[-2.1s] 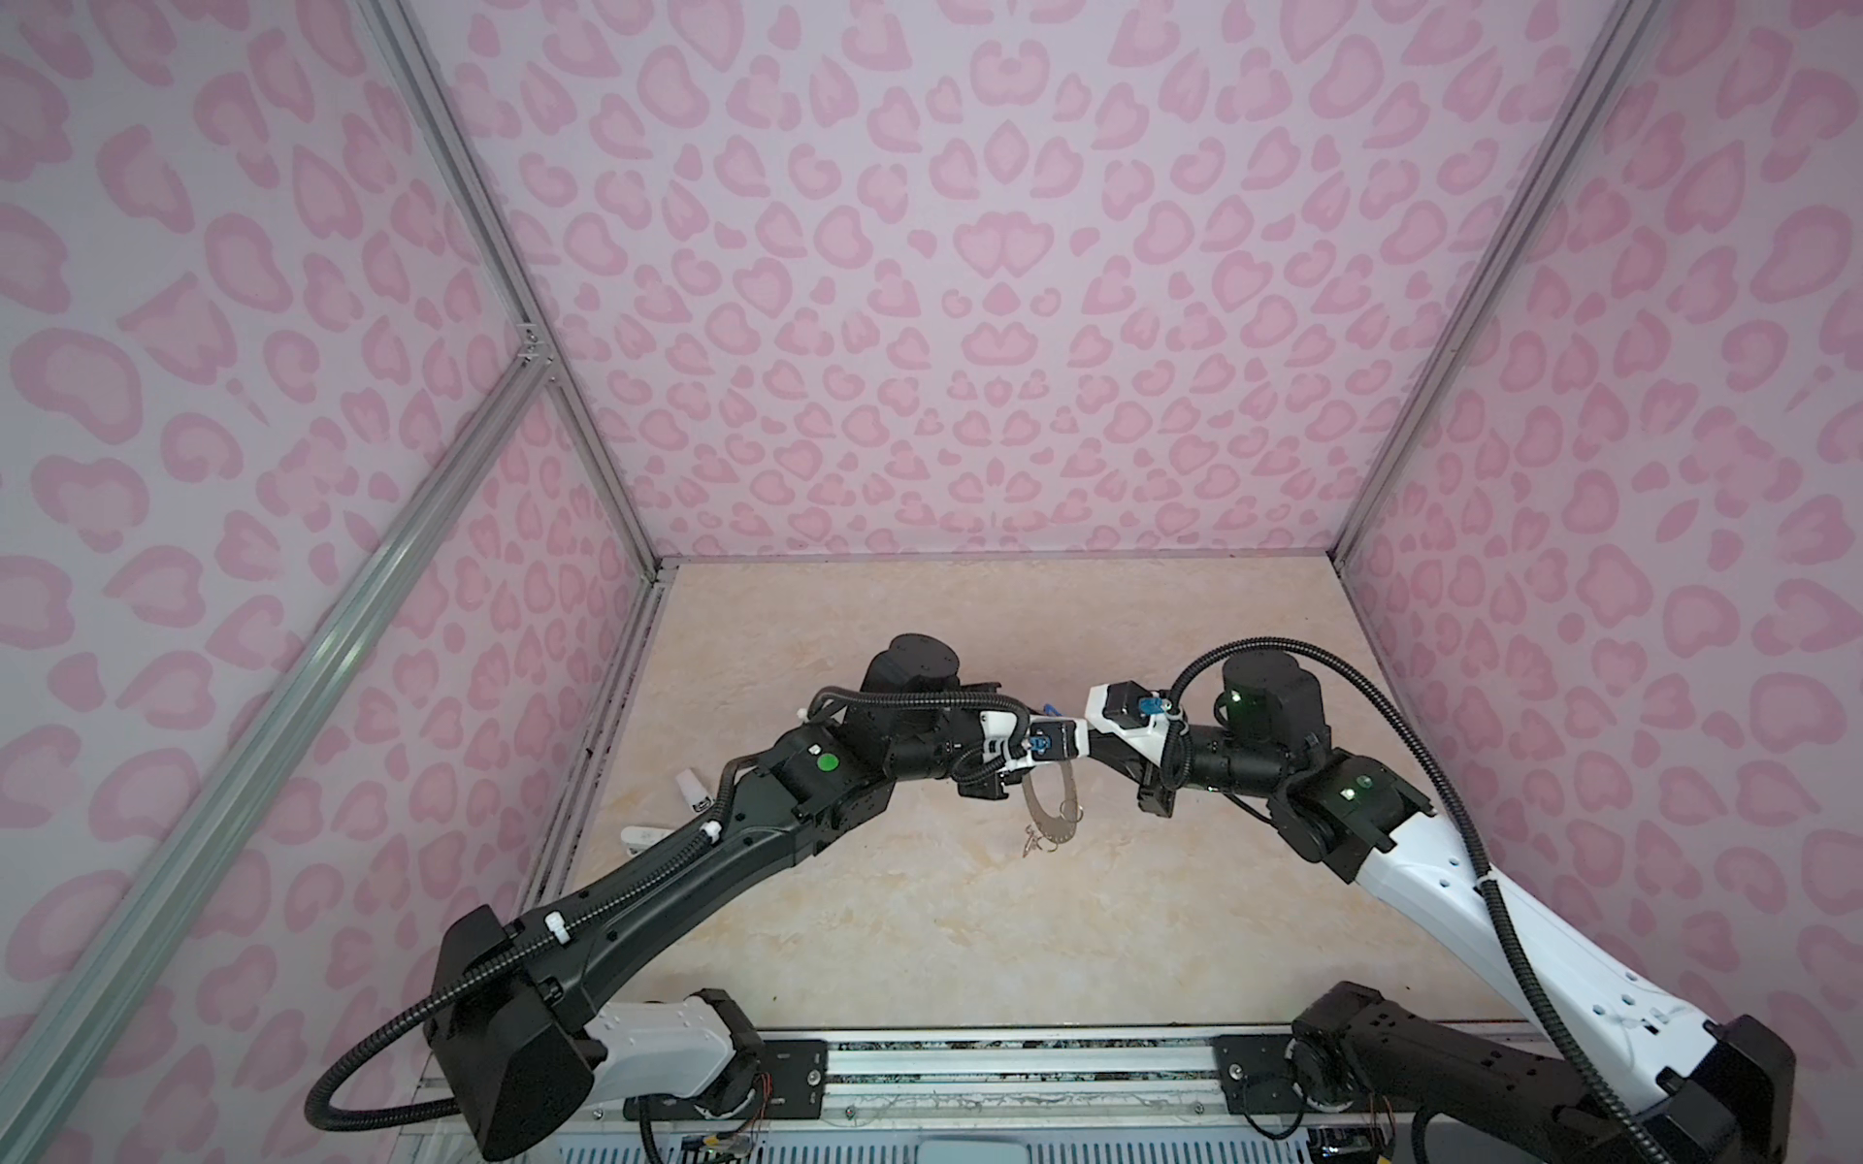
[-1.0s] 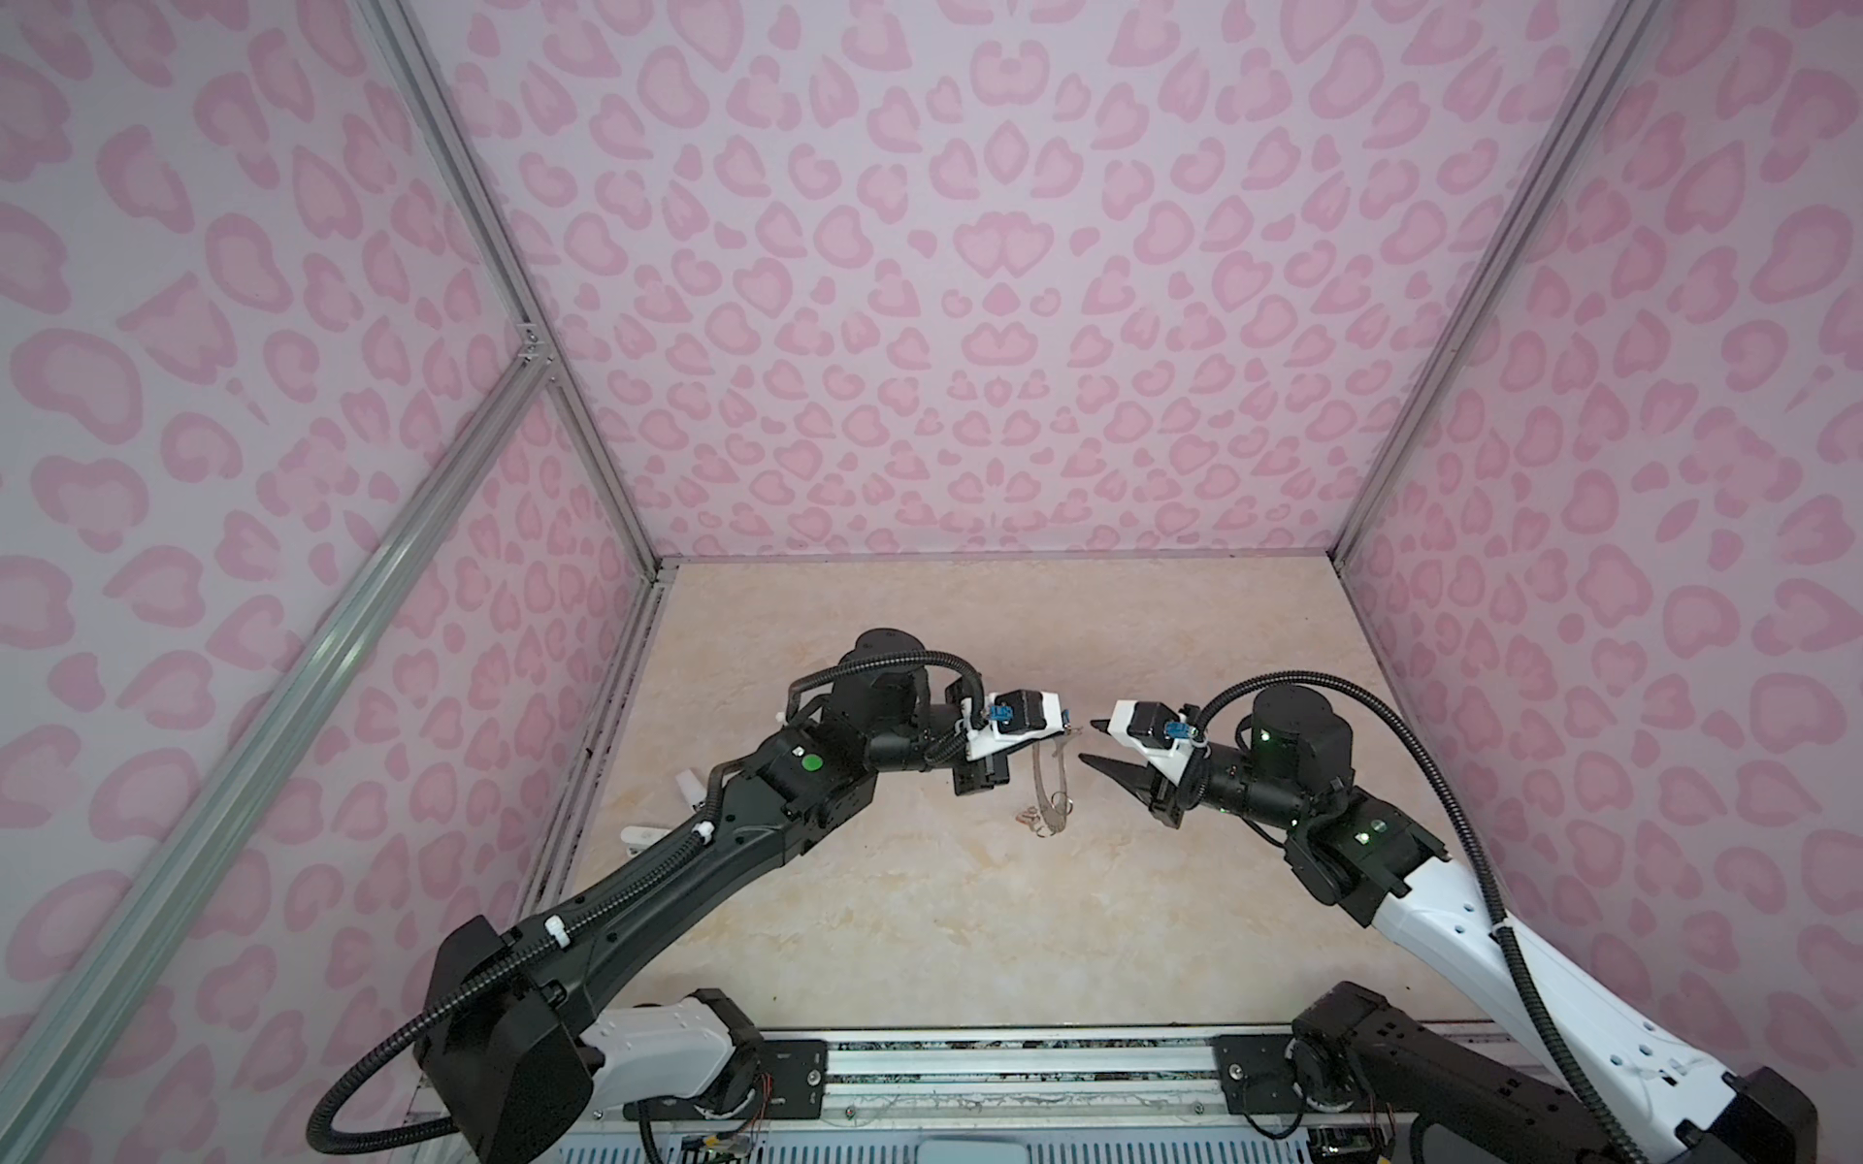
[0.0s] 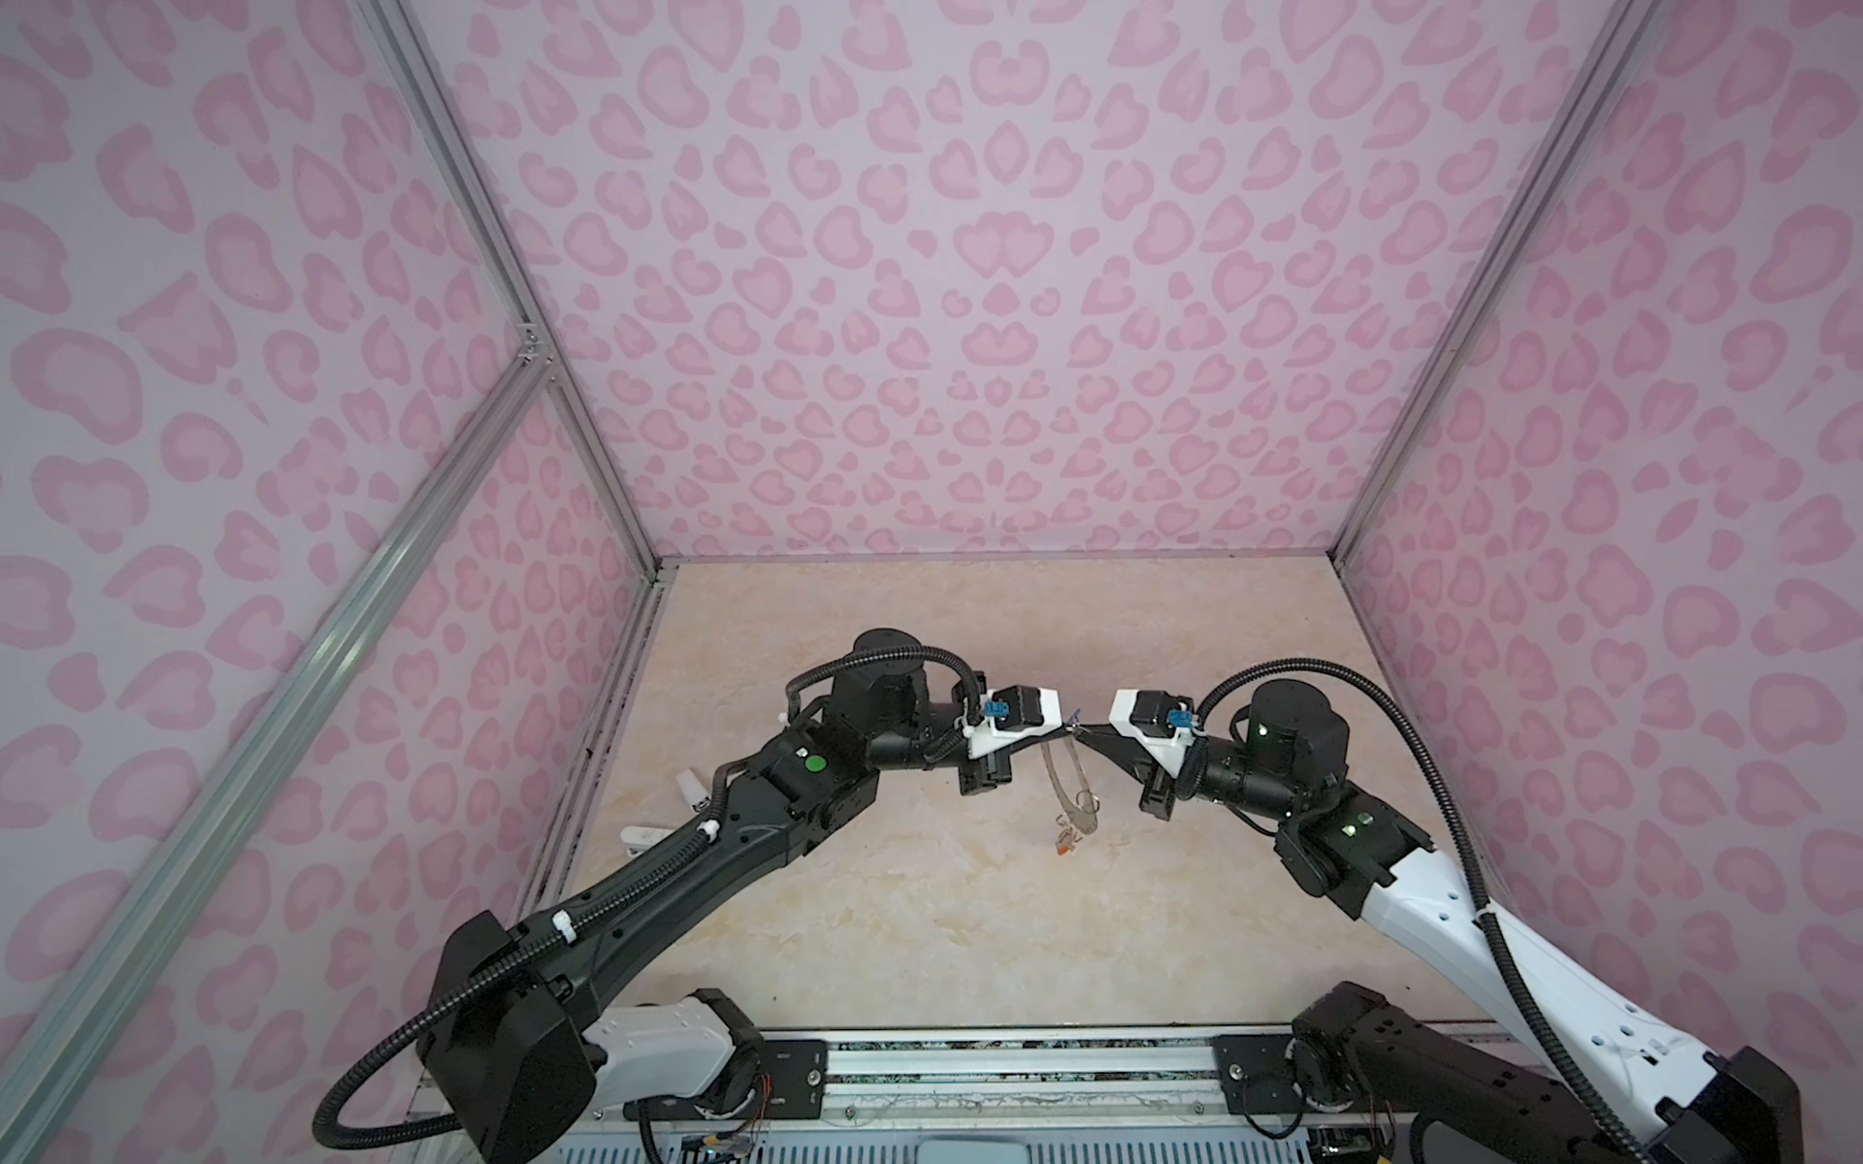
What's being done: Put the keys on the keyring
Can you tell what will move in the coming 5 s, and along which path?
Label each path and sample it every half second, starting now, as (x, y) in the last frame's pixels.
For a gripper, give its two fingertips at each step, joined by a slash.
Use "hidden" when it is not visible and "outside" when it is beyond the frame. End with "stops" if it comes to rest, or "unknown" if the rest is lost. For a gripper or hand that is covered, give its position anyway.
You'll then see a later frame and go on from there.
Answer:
key with red tag: (1065, 841) (1042, 824) (1032, 819) (1050, 812) (1051, 812) (1047, 818) (1048, 834) (1043, 840) (1028, 834) (1047, 826) (1060, 819)
robot's right gripper: (1077, 732)/(1077, 731) (1083, 735)/(1083, 734) (1072, 740)/(1072, 740) (1075, 740)/(1080, 726) (1092, 735)/(1104, 711) (1084, 722)/(1100, 692) (1079, 740)/(1088, 713) (1078, 738)/(1079, 732) stops

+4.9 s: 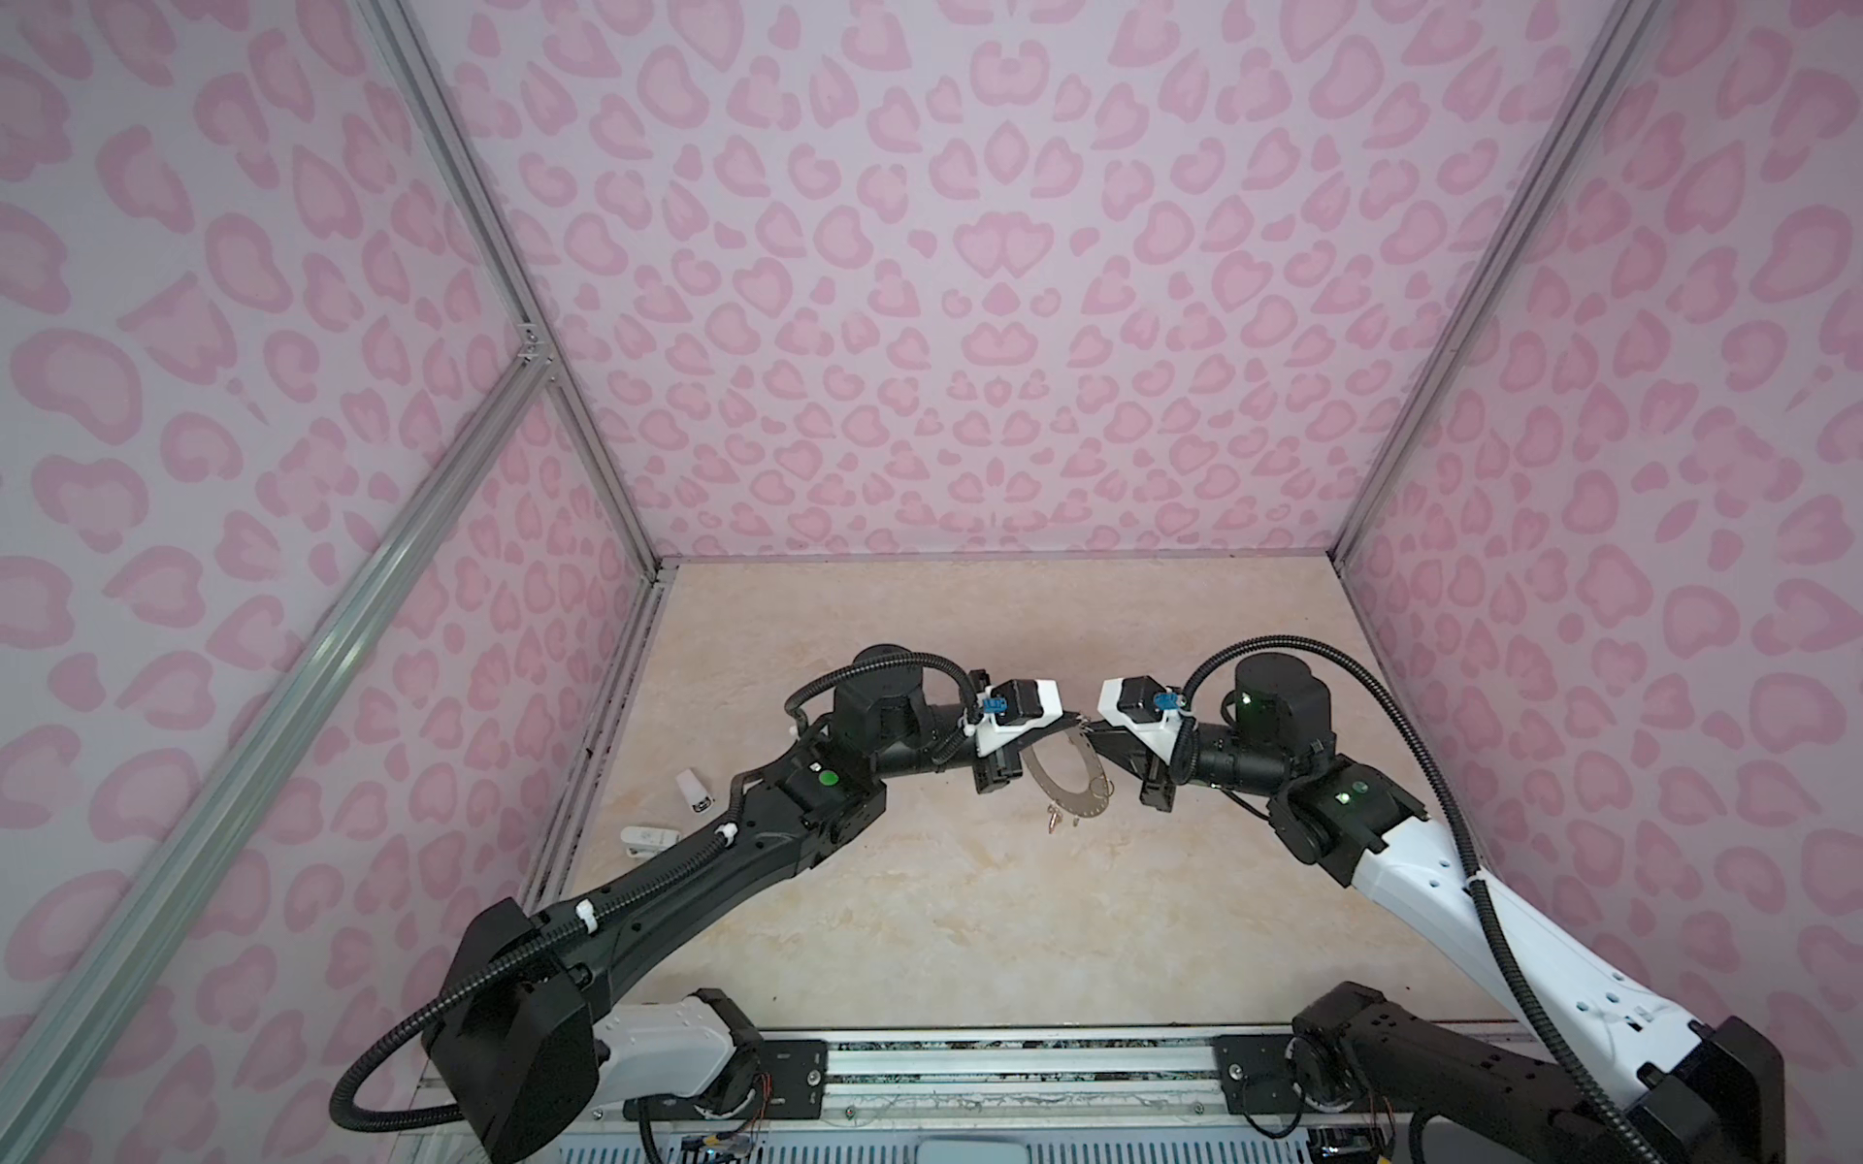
key with red tag: (1054, 821) (1084, 813) (1016, 821) (1053, 812) (1090, 804) (1092, 825) (1051, 847) (1032, 831) (1068, 837) (1064, 862) (1045, 855)
robot's left gripper: (1076, 715)/(1076, 716) (1074, 709)/(1074, 709) (1074, 709)/(1074, 710) (1076, 714)/(1076, 715) (1077, 716)/(1077, 717) (1079, 727)/(1079, 727) (1075, 732)/(1075, 732) (1073, 726)/(1074, 741) stops
robot's right gripper: (1071, 736)/(1072, 735) (1073, 745)/(1076, 734) (1102, 747)/(1111, 723) (1116, 726)/(1126, 703) (1111, 731)/(1121, 706) (1086, 730)/(1091, 713) (1079, 736)/(1081, 728) (1079, 736)/(1079, 735) (1085, 754)/(1085, 753) stops

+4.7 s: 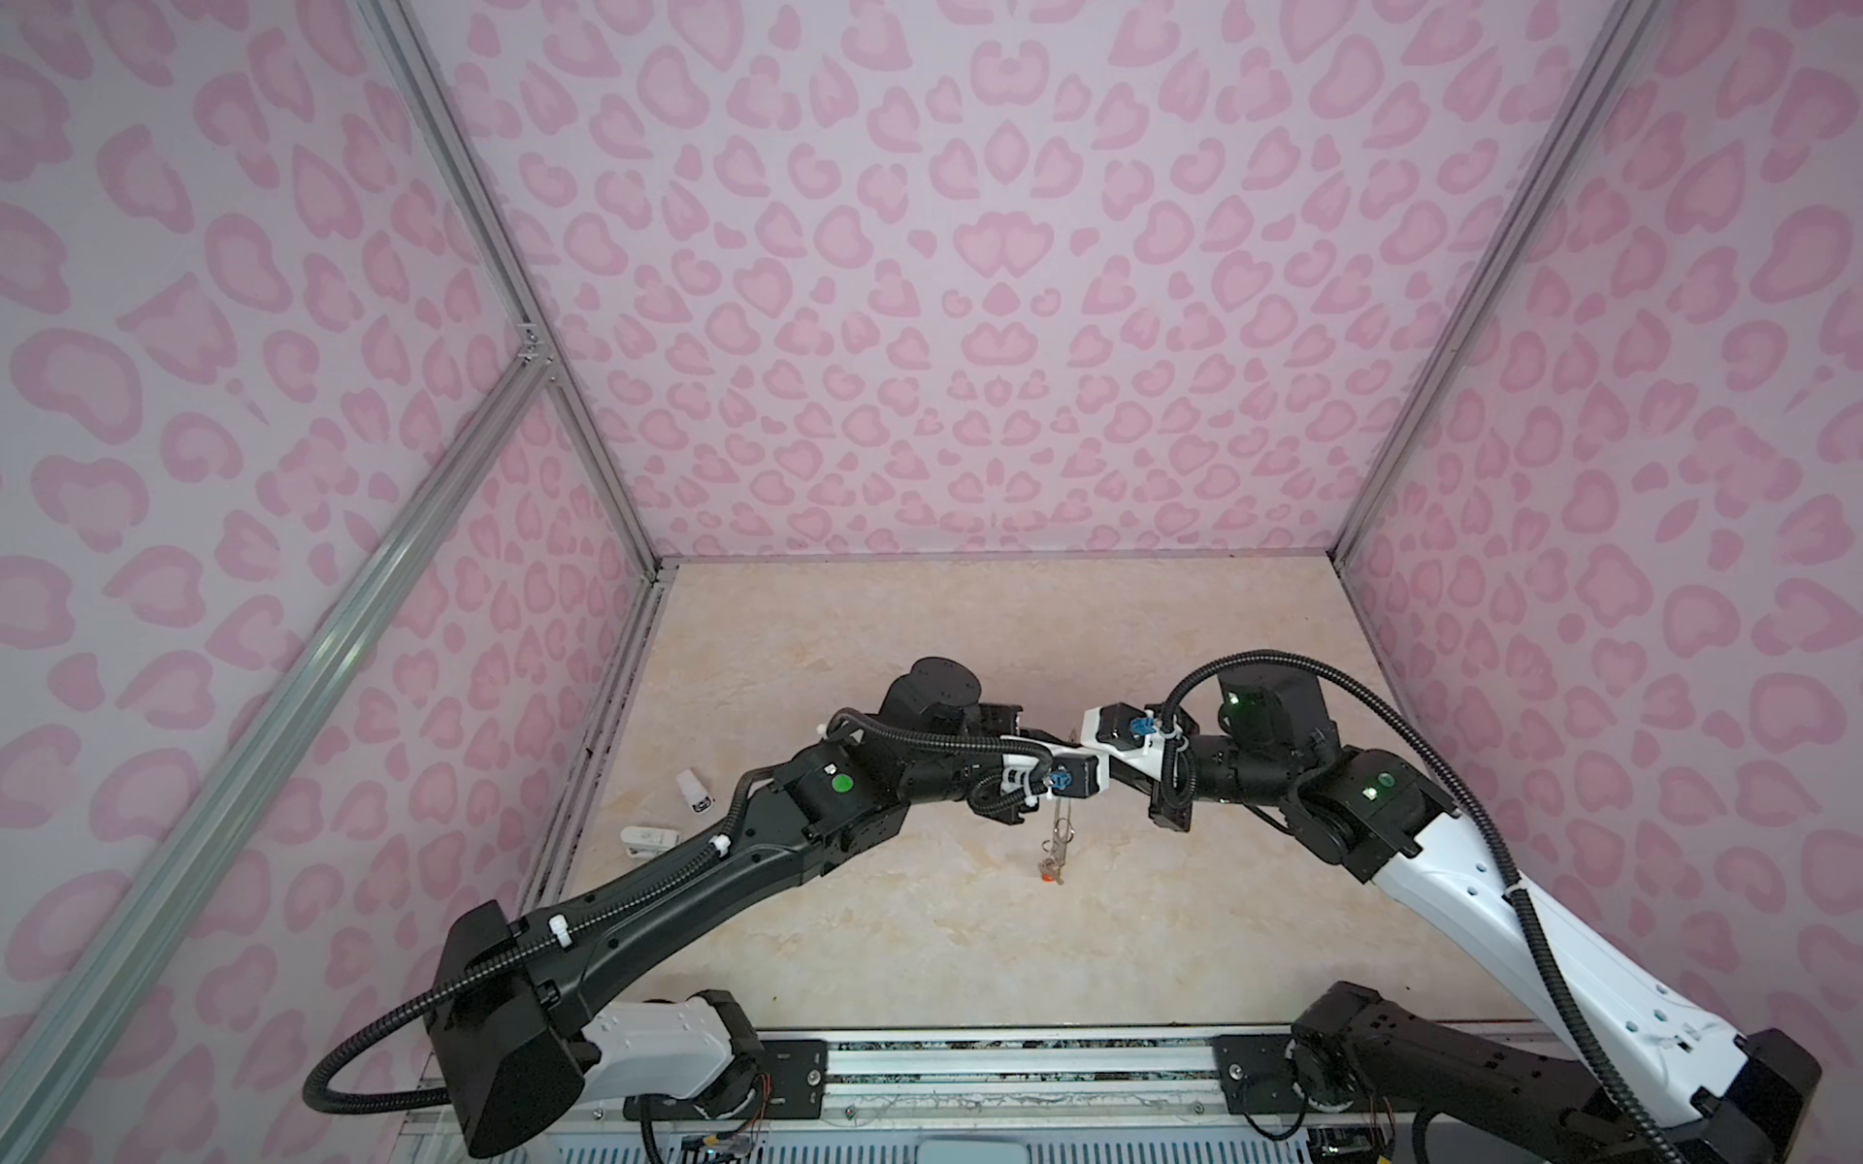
large metal keyring: (1062, 794) (1062, 783) (1060, 765) (1077, 777) (1079, 776) (1082, 772) (1081, 767) (1084, 762) (1086, 763) (1086, 771) (1084, 781)
key with red tag: (1051, 867) (1042, 849) (1048, 825) (1083, 852) (1059, 824) (1082, 855) stops
robot's right gripper: (1081, 762)/(1081, 761) (1085, 769)/(1091, 744) (1101, 760)/(1114, 729) (1093, 747)/(1107, 715) (1108, 754)/(1117, 731) (1101, 744)/(1108, 727) (1101, 734)/(1104, 726) (1105, 728)/(1106, 727) (1127, 727)/(1139, 706) (1110, 738)/(1121, 711) (1101, 745)/(1108, 724)

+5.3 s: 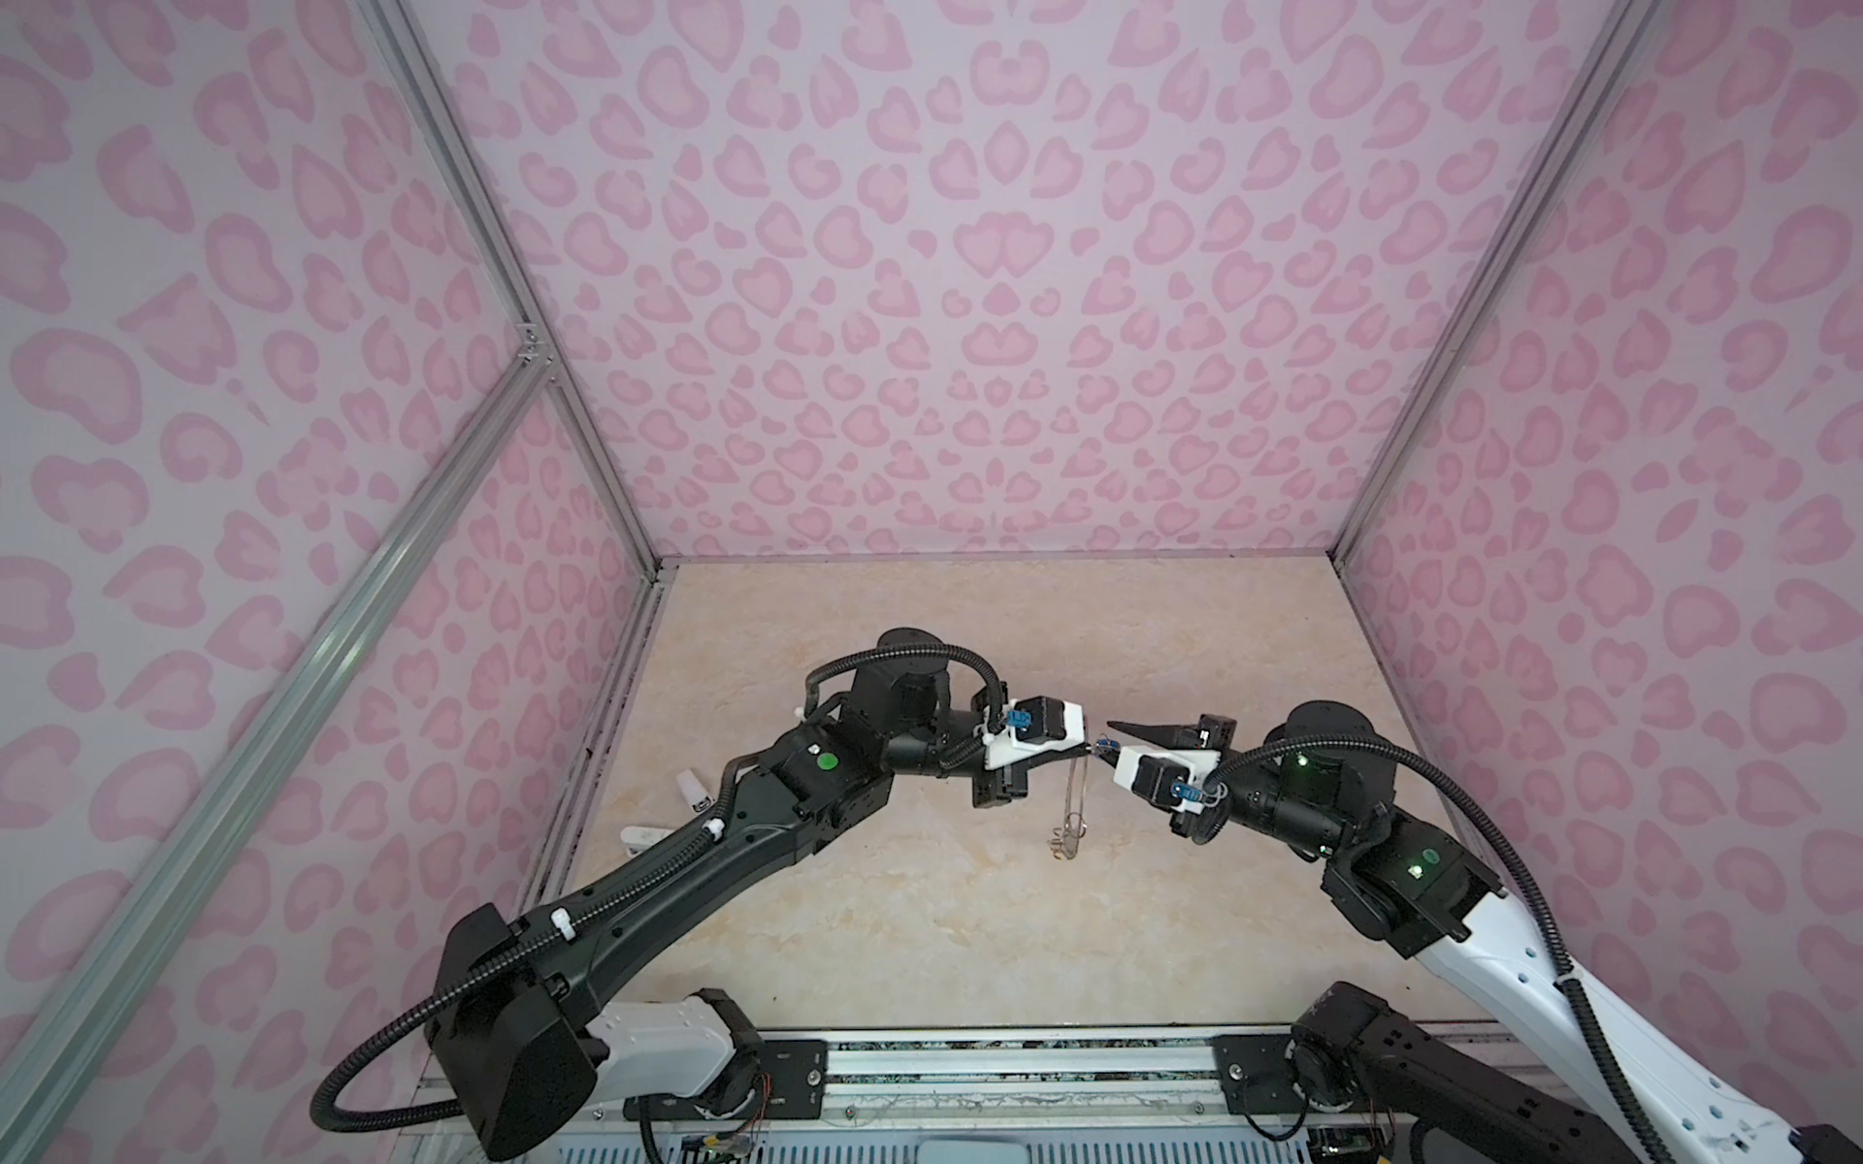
key with red tag: (1062, 847) (1062, 861) (1062, 844) (1045, 837) (1034, 832) (1053, 830) (1072, 828) (1078, 821) (1065, 809) (1051, 829) (1080, 832)
robot's left gripper: (1087, 748)/(1087, 749) (1087, 751)/(1087, 751) (1083, 748)/(1083, 749) (1081, 734)/(1081, 735) (1080, 722)/(1080, 723) (1081, 719)/(1081, 720) stops
robot's right gripper: (1103, 750)/(1111, 723) (1097, 760)/(1101, 742) (1095, 752)/(1096, 751) (1086, 755)/(1087, 753) (1084, 741)/(1084, 739) (1083, 732)/(1083, 731) (1111, 742)/(1124, 714) (1108, 732)/(1118, 713) (1098, 720)/(1102, 711) (1104, 715)/(1111, 701) (1130, 712)/(1139, 695)

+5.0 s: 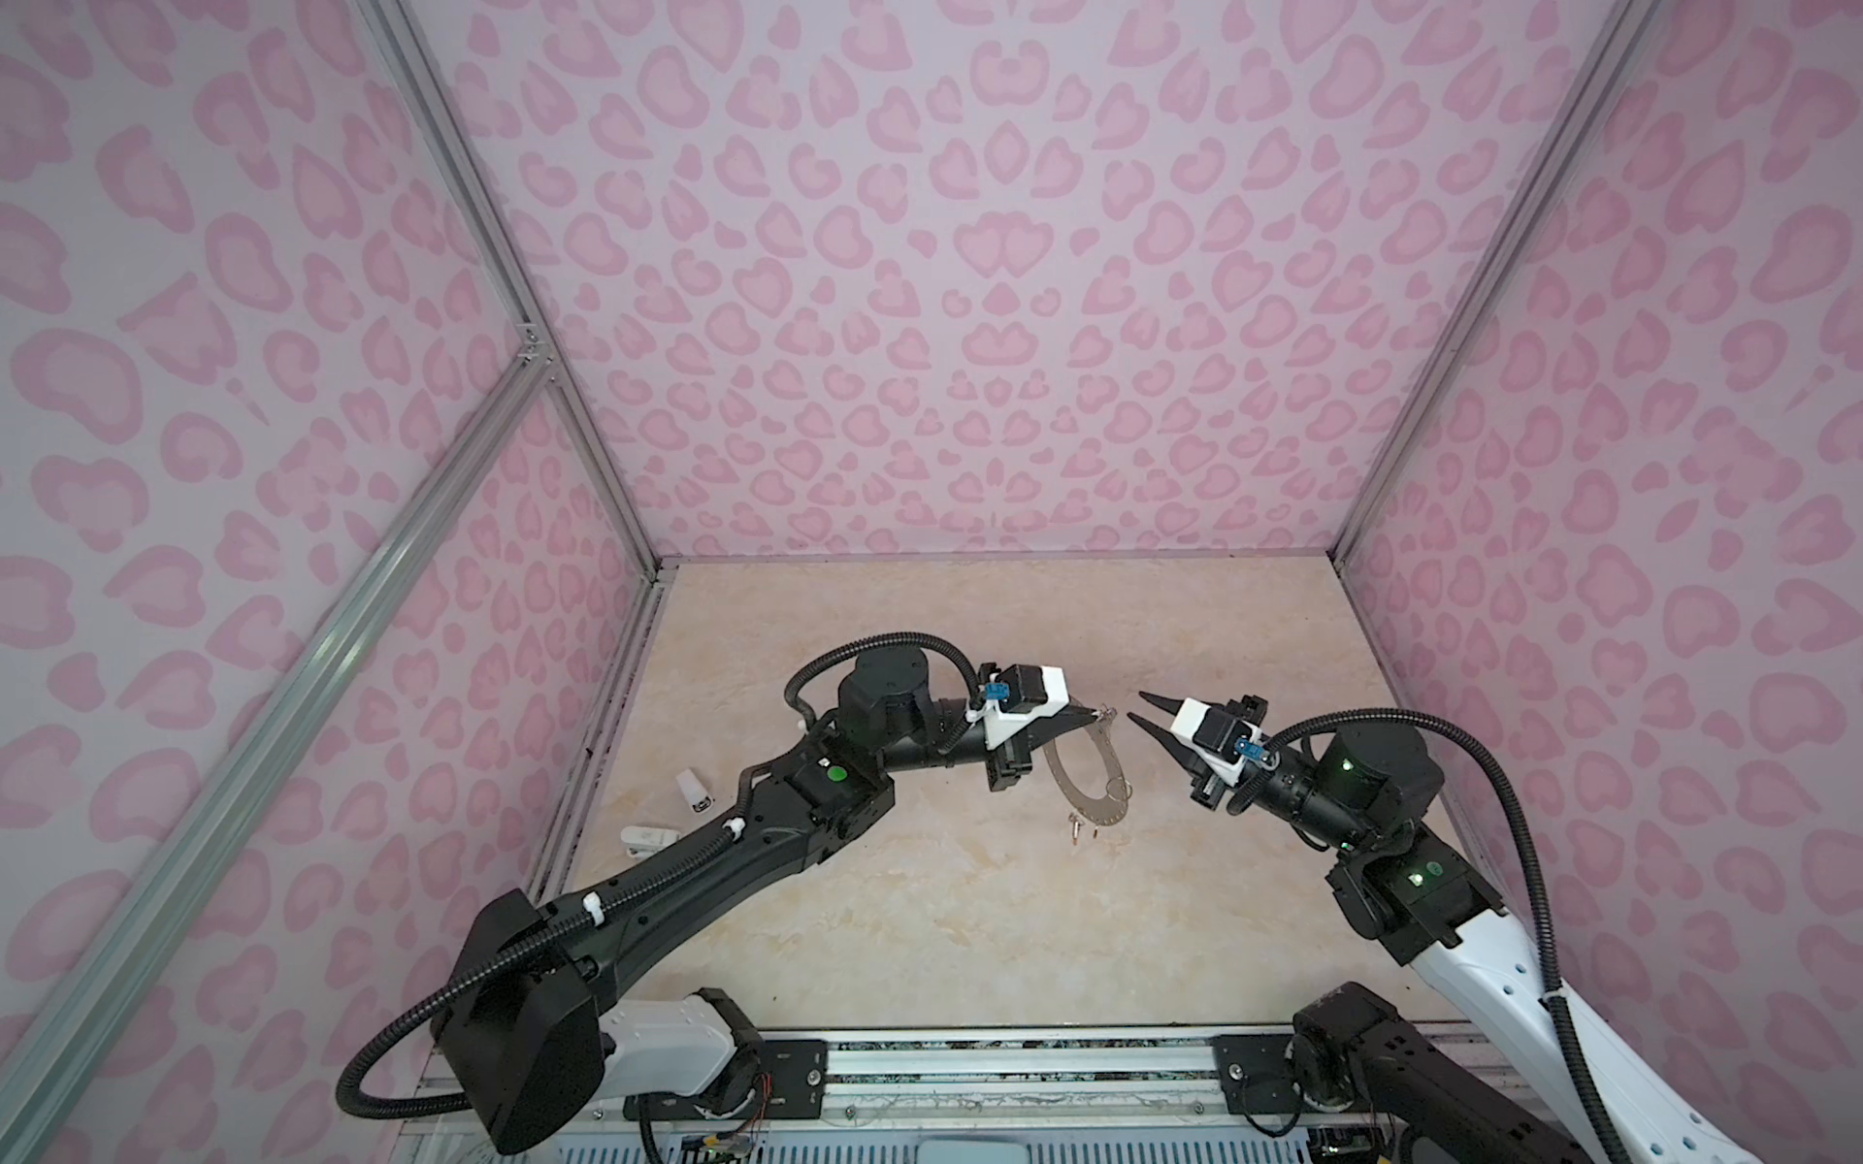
key with red tag: (1080, 832) (1066, 839) (1053, 846) (1039, 853) (1065, 827) (1043, 840) (1050, 840) (1064, 831) stops
robot's right gripper: (1130, 712)/(1139, 695) (1109, 728)/(1115, 711) (1100, 730)/(1103, 720) (1097, 727)/(1098, 726) (1096, 733)/(1096, 732) (1089, 742)/(1089, 741) (1086, 745)/(1086, 744) (1088, 750)/(1090, 740) (1098, 757)/(1108, 727) (1091, 744)/(1097, 724) (1094, 733)/(1099, 721)

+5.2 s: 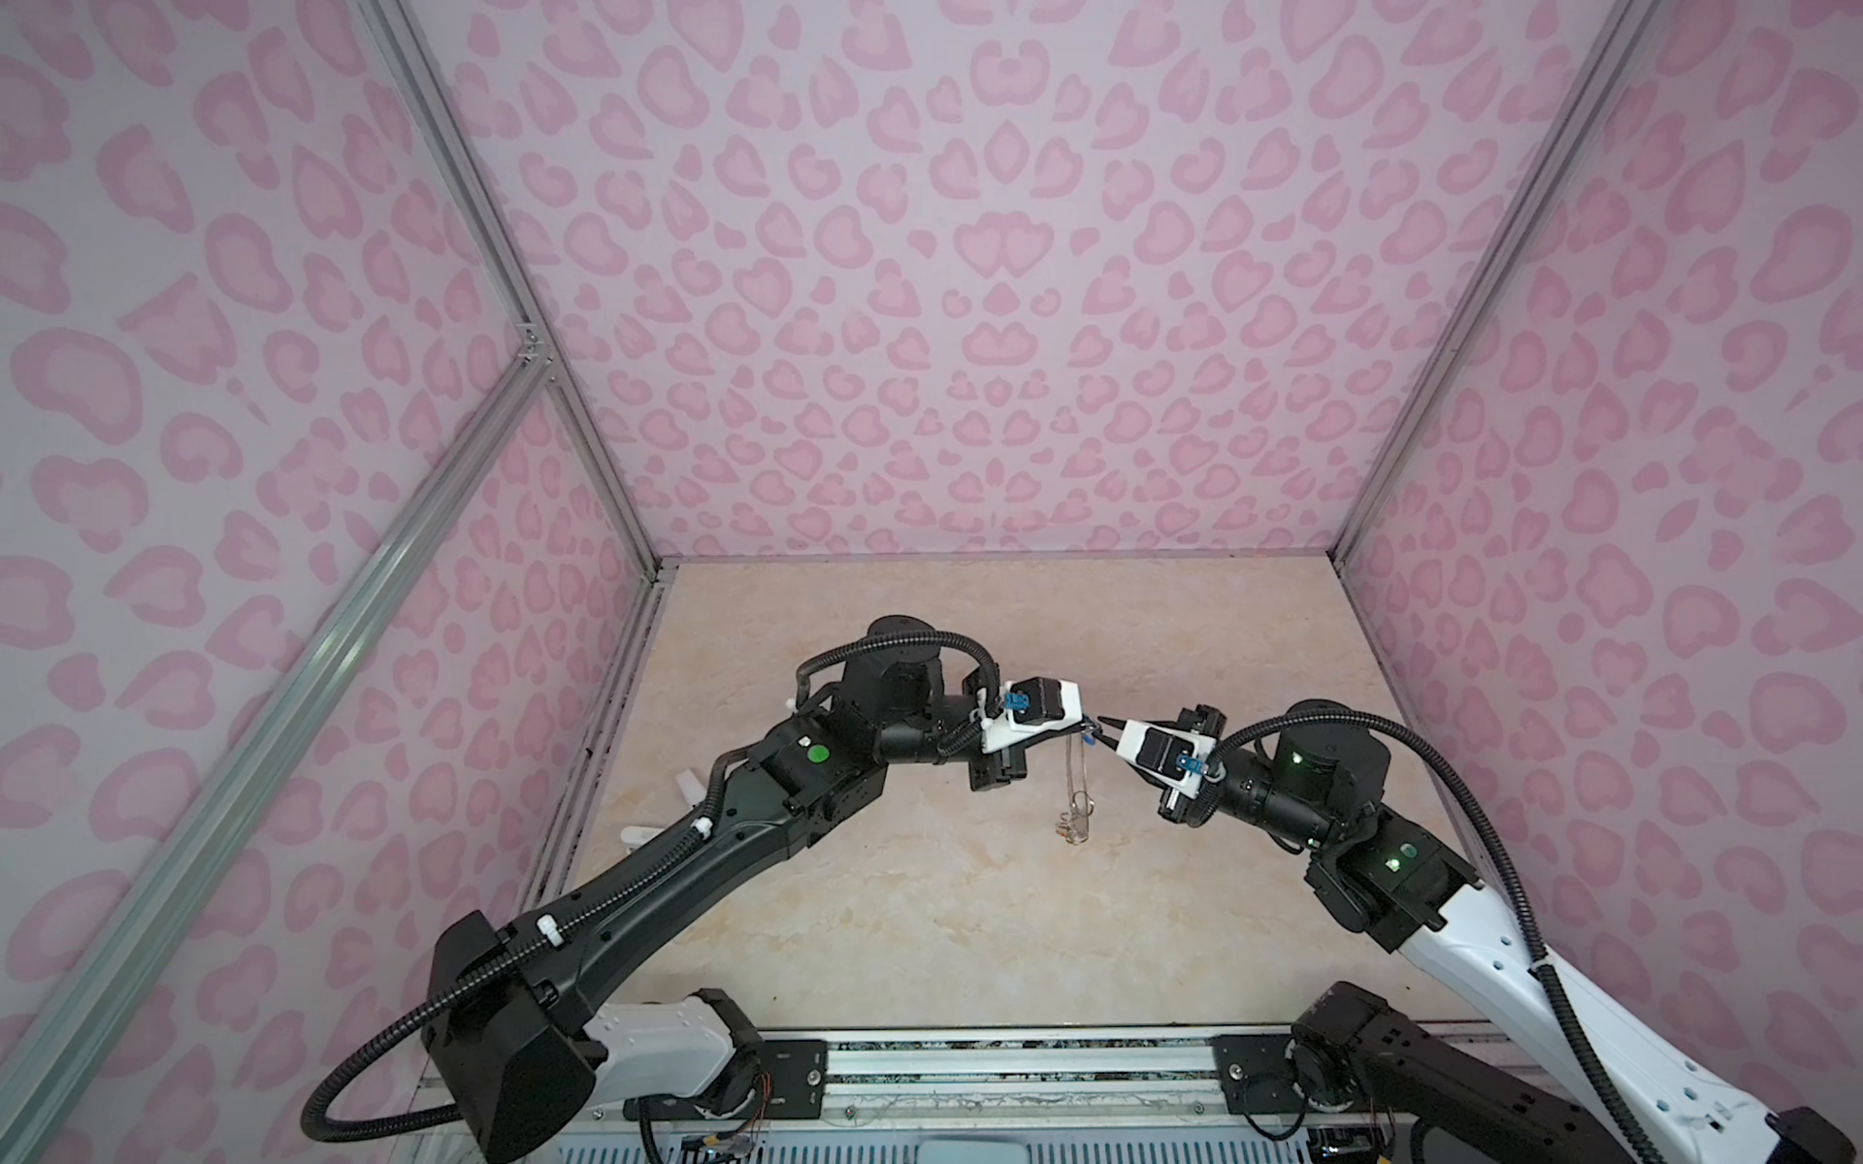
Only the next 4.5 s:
large metal keyring: (1077, 765) (1079, 764) (1083, 754) (1083, 734) (1084, 727) (1085, 752) (1083, 758) (1085, 765) (1079, 768) (1067, 768)
key with red tag: (1071, 832) (1058, 819) (1070, 811) (1061, 788) (1056, 787) (1063, 829) (1068, 827) (1076, 831) (1071, 831) (1057, 830)
robot's left gripper: (1082, 725)/(1082, 726) (1086, 721)/(1086, 722) (1091, 703)/(1091, 704) (1097, 688)/(1097, 689) (1098, 697)/(1098, 698) (1098, 709)/(1098, 709) (1095, 715)/(1095, 716) (1083, 691)/(1087, 721) (1081, 713)/(1082, 738) (1084, 727)/(1085, 736)
robot's right gripper: (1095, 731)/(1099, 719) (1098, 722)/(1099, 722) (1098, 715)/(1098, 714) (1101, 705)/(1101, 703) (1123, 713)/(1134, 691) (1103, 724)/(1109, 709) (1098, 718)/(1098, 717) (1101, 720)/(1101, 720) (1095, 737)/(1096, 736) (1089, 741)/(1089, 740)

